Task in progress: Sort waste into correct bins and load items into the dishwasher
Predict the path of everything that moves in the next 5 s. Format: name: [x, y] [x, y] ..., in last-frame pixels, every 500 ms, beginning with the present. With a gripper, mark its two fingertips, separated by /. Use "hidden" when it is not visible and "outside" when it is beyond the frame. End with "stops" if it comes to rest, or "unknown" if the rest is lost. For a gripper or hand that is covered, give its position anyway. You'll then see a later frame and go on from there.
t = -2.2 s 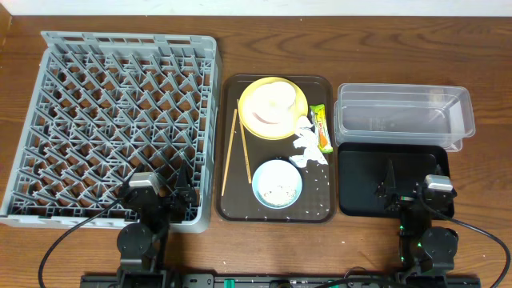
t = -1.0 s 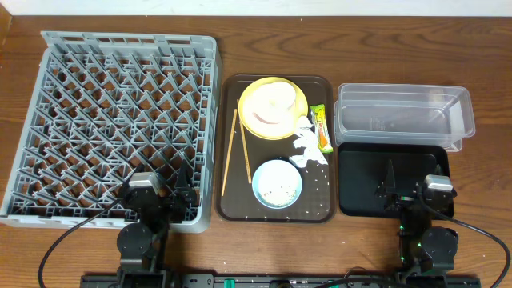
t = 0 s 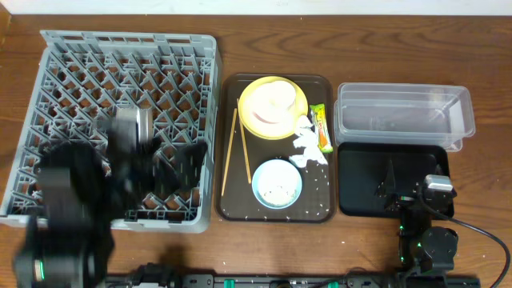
wooden chopstick: [244, 142] [244, 142] [244, 142] [244, 142] [244, 142] [241, 138] [214, 114] hidden hidden hidden [201, 147]
robot's left gripper: [161, 139]/[204, 146] [206, 130]/[220, 125] [239, 148]/[250, 149] [239, 143]/[247, 143] [243, 150]/[249, 150] [244, 148]/[245, 148] [226, 122]/[228, 122] [192, 123]/[194, 123] [179, 126]/[202, 128] [236, 161]/[237, 162] [232, 162]/[241, 164]

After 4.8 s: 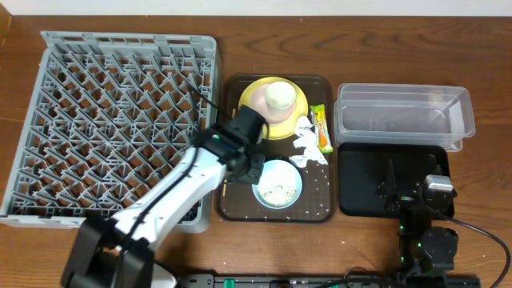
wooden chopstick: [229, 152] [230, 151] [233, 150] [239, 150] [238, 157] [204, 120] [200, 129] [202, 142] stops
robot's left gripper: [248, 171]/[250, 172] [228, 163]/[238, 165] [231, 159]/[241, 160] [238, 158]/[244, 158] [237, 163]/[238, 163] [206, 132]/[208, 132] [183, 138]/[196, 139] [214, 147]/[236, 148] [247, 195]/[268, 198] [252, 197]/[272, 201] [247, 192]/[273, 195]

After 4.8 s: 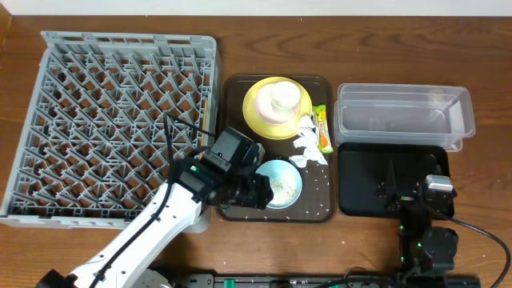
robot's left gripper: [251, 194]/[272, 197] [243, 190]/[273, 194] [247, 184]/[274, 188] [241, 176]/[274, 179] [157, 161]/[193, 146] stops
robot's right gripper: [390, 161]/[434, 167] [390, 161]/[434, 167] [389, 161]/[433, 166] [368, 165]/[410, 160] [352, 145]/[389, 138] [305, 163]/[322, 157] [298, 136]/[318, 130] [300, 139]/[318, 134] [294, 137]/[315, 127] [291, 143]/[309, 131] [299, 152]/[311, 143]

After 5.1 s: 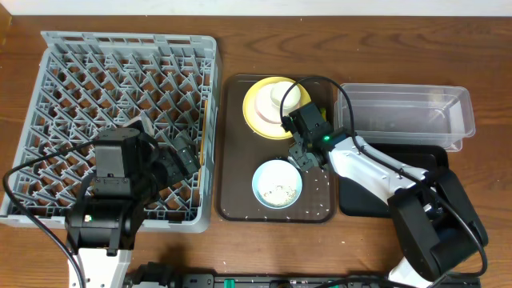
crumpled white napkin: [308, 147] [308, 147] [308, 147] [307, 148] [330, 98] [392, 122] hidden hidden [394, 122] stops
robot's right gripper: [300, 153]/[311, 145] [293, 158]/[308, 148] [294, 146]/[310, 137] [301, 146]/[304, 144] [333, 102]/[333, 102] [380, 108]/[412, 110] [305, 125]/[323, 118] [291, 151]/[309, 147] [317, 147]/[336, 147] [328, 145]/[328, 145] [327, 121]/[327, 121]

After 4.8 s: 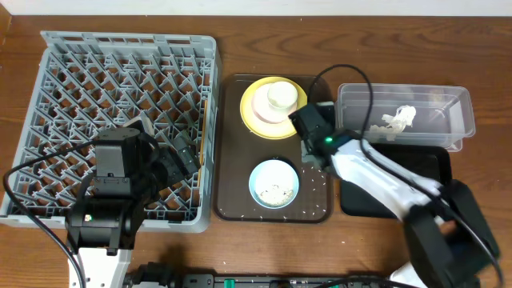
green and orange snack wrapper: hidden hidden [383, 104] [385, 104] [385, 104] [385, 105] [383, 105] [386, 104] [408, 103] [405, 115] [397, 123]
robot's right gripper: [324, 141]/[324, 141] [369, 105]/[370, 105] [365, 105]/[398, 116] [338, 117]/[368, 127] [377, 90]/[377, 90] [377, 99]/[394, 106] [381, 103]/[390, 107] [386, 108]/[386, 108] [415, 108]/[415, 108] [398, 90]/[411, 117] [379, 133]/[383, 135]

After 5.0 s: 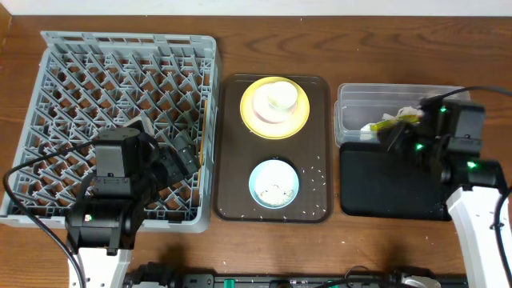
light blue bowl with rice: [274, 184] [274, 184] [276, 182] [286, 174] [292, 169] [292, 168] [292, 168] [292, 168] [293, 168] [295, 169] [299, 171]
robot's right gripper: [379, 133]/[383, 135] [314, 176]/[325, 173] [258, 201]/[275, 186] [265, 201]/[283, 184] [280, 191]/[302, 176] [268, 181]/[287, 169] [266, 184]/[278, 176] [269, 184]/[277, 179] [274, 186]/[280, 182] [276, 186]/[280, 183] [279, 185]/[279, 185]

